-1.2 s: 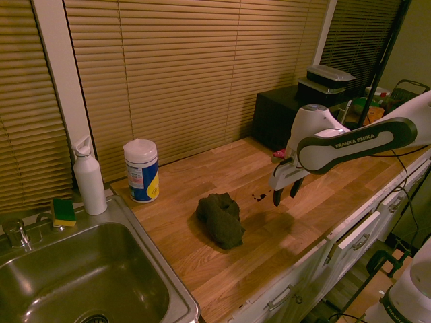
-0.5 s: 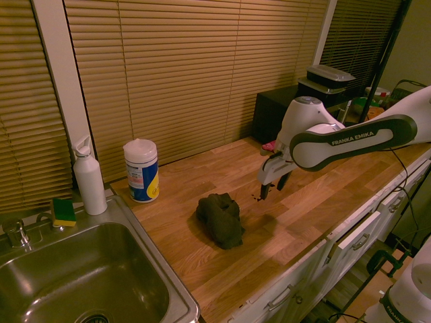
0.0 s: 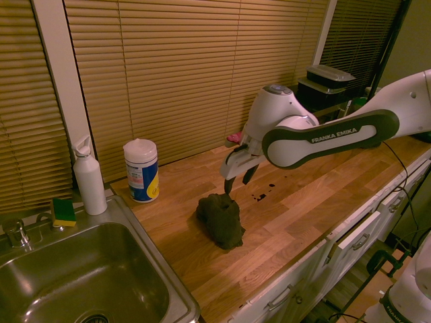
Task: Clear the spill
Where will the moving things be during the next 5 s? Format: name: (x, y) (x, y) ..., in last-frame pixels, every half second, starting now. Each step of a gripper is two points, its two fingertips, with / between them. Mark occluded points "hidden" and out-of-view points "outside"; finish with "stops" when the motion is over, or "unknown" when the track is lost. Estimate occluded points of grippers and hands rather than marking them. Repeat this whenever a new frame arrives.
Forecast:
dark green cloth: (221, 220) (221, 220) (221, 220) (221, 220) (221, 220) (226, 217) (234, 213) (250, 203) (264, 193) (276, 185) (269, 188)
gripper: (247, 181)/(231, 190) (226, 192)/(208, 202) (223, 201)/(205, 211) (222, 204)/(204, 214) (220, 205)/(208, 212) (222, 204)/(217, 207) (234, 198)/(231, 200) (252, 190)/(249, 192) (267, 180)/(265, 181) (283, 173)/(280, 174) (270, 175)/(267, 176)

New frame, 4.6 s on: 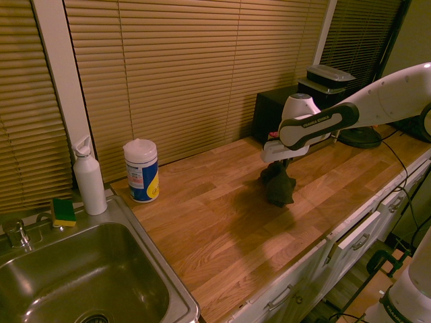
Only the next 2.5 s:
dark green cloth: (278, 184) (267, 189) (244, 200) (234, 203) (225, 206) (216, 209)
gripper: (283, 173)/(280, 174) (265, 177)/(263, 178) (241, 186)/(239, 187) (218, 191)/(216, 193) (215, 192)/(212, 193) (218, 189)/(211, 193)

